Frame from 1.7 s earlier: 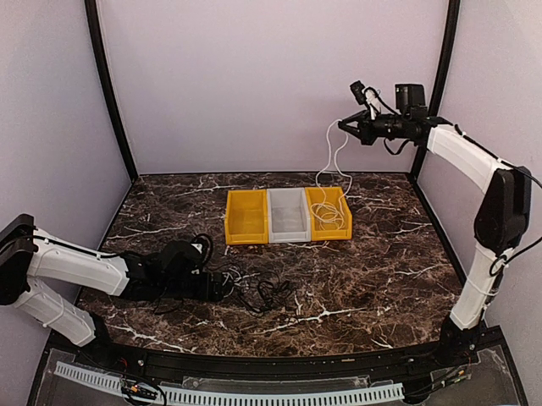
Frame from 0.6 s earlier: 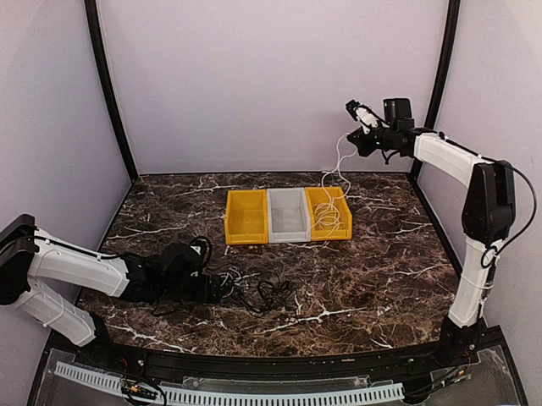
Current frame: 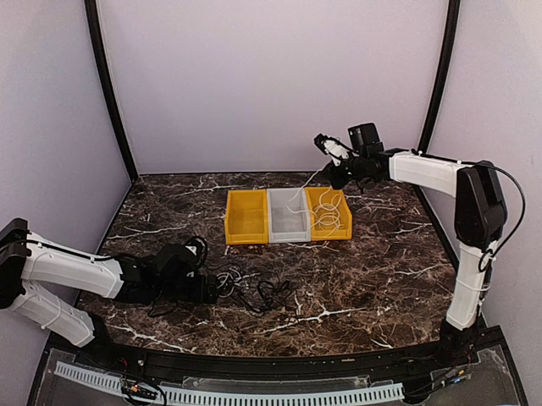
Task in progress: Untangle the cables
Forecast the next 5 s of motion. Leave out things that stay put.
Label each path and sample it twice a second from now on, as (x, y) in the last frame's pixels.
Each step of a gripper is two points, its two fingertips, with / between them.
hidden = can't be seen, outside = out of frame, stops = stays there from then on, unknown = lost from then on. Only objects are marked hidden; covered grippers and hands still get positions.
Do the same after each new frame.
white cable: (321, 207) (322, 208) (322, 210) (325, 211) (327, 211) (328, 210) (323, 211) (321, 216) (321, 218) stops
robot's right gripper: (323, 174)/(323, 173) (324, 159)/(324, 158) (335, 181)/(336, 181) (352, 188)/(352, 188) (352, 180)/(353, 179) (362, 179)/(362, 178) (340, 175)/(340, 174) (322, 204)/(322, 204) (328, 189)/(337, 182) (301, 213)/(305, 204) (304, 208)/(304, 207)

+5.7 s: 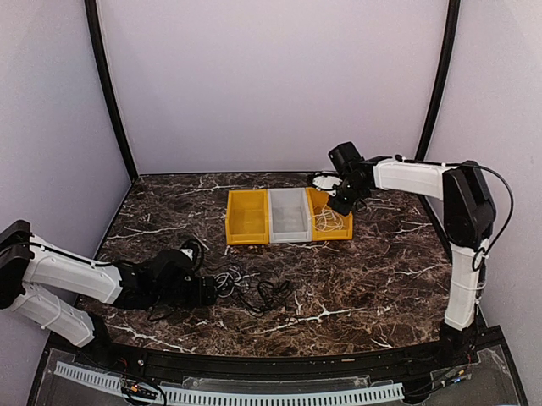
robot's left gripper: (195, 288)/(222, 289) (196, 287)/(223, 289) (201, 285)/(227, 287) (201, 285)/(227, 287) (201, 285)/(227, 286) (203, 285)/(229, 286) (204, 285)/(230, 286) (203, 284)/(230, 286) (191, 266)/(218, 267) (182, 278)/(209, 275) (171, 278)/(196, 271)
robot's right gripper: (335, 204)/(335, 203) (328, 212)/(331, 208) (329, 211)/(334, 199) (328, 225)/(328, 223) (337, 195)/(337, 195) (338, 191)/(338, 191) (328, 214)/(328, 213) (333, 211)/(337, 204) (318, 204)/(323, 194) (255, 257)/(254, 244) (243, 284)/(238, 268)

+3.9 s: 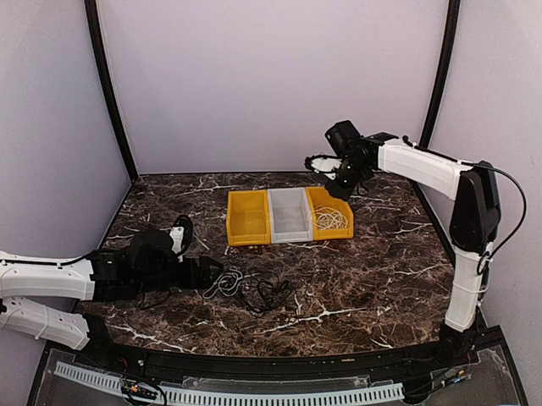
white cable: (225, 283) (224, 284) (223, 285) (223, 285) (223, 285) (223, 284) (222, 285) (221, 284) (222, 271) (216, 224) (230, 185)
robot's left gripper: (196, 266)/(222, 267) (183, 275)/(210, 274) (173, 279)/(198, 272) (167, 279)/(191, 270) (166, 280)/(191, 272) (166, 279)/(190, 271) (164, 275)/(188, 266) (164, 280)/(187, 271) (172, 274)/(195, 269) (202, 235)/(226, 245) (223, 229)/(243, 234)
robot's right gripper: (331, 196)/(337, 186) (262, 245)/(262, 234) (246, 282)/(240, 265) (232, 275)/(232, 275) (241, 282)/(234, 265) (242, 284)/(232, 266) (243, 290)/(234, 277) (241, 288)/(239, 285) (222, 263)/(222, 262) (219, 202)/(219, 202) (238, 143)/(238, 143)

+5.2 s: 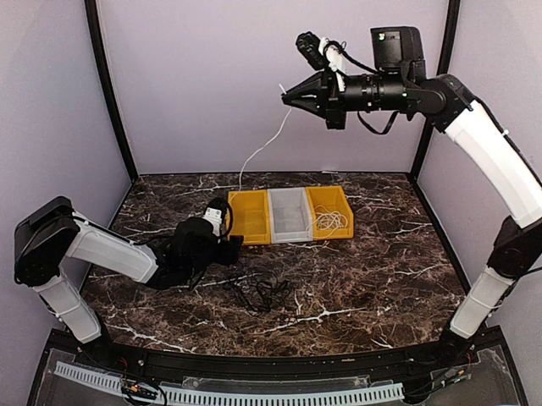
white cable: (251, 161) (280, 152) (309, 142) (334, 113) (360, 84) (342, 121) (350, 142) (352, 153) (334, 143) (329, 173) (327, 204)
robot's left gripper: (221, 233)/(243, 238) (229, 247)/(251, 258) (246, 239)/(268, 251) (275, 248)/(278, 249) (250, 268)/(250, 269) (238, 264)/(240, 265) (231, 265)/(235, 267) (230, 267)/(235, 269) (230, 267)/(235, 269) (229, 268)/(234, 270) (227, 272)/(232, 274)
robot's right gripper: (285, 99)/(285, 99) (349, 73)/(349, 73) (349, 49)/(349, 49) (375, 18)/(375, 18) (379, 20)/(379, 20) (364, 61)/(365, 61) (355, 81)/(355, 81) (350, 104)/(350, 103) (350, 81)/(350, 81) (339, 134)/(339, 133) (322, 194)/(322, 194)

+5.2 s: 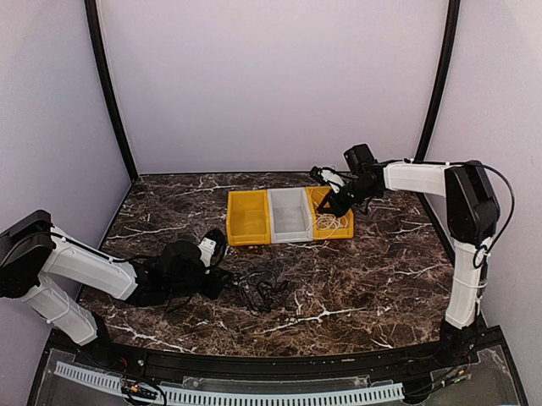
white cable: (326, 215) (324, 222) (325, 224) (325, 227) (324, 225) (324, 227) (324, 227) (325, 224) (325, 218) (327, 215) (329, 220)
robot's right gripper: (320, 209)/(320, 209) (320, 214)/(326, 204) (322, 220)/(325, 211) (324, 223)/(327, 212) (325, 217)/(325, 211) (325, 221)/(326, 212) (324, 223)/(324, 216) (325, 216)/(325, 215) (335, 200)/(335, 200) (325, 199)/(325, 199) (324, 213)/(325, 211)

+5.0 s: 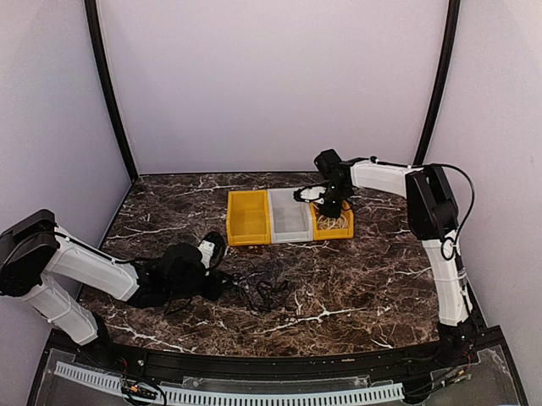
white cable: (329, 220) (329, 209) (328, 215) stops
thin black cable: (257, 276) (257, 276) (257, 276) (257, 276) (257, 275) (257, 272) (257, 247) (272, 189) (305, 137) (305, 129) (362, 116)
black cable bundle: (262, 293) (262, 293) (262, 293) (262, 293) (262, 293) (262, 293) (262, 293) (259, 290) (246, 285) (235, 283) (231, 283)
robot's left gripper: (224, 276)/(232, 278) (222, 276)/(232, 280) (217, 274)/(228, 278) (209, 271)/(225, 275) (205, 269)/(221, 272) (216, 264)/(235, 271) (258, 224)/(273, 232) (259, 248)/(265, 252) (238, 256)/(239, 257) (214, 270)/(218, 272) (204, 283)/(210, 285)
robot's right gripper: (324, 213)/(325, 211) (333, 186)/(336, 174) (332, 204)/(335, 193) (282, 235)/(283, 224) (268, 257)/(270, 247) (262, 244)/(262, 243) (254, 197)/(254, 197) (302, 79)/(302, 78) (354, 37)/(354, 36) (357, 43)/(357, 43) (396, 9)/(396, 9)

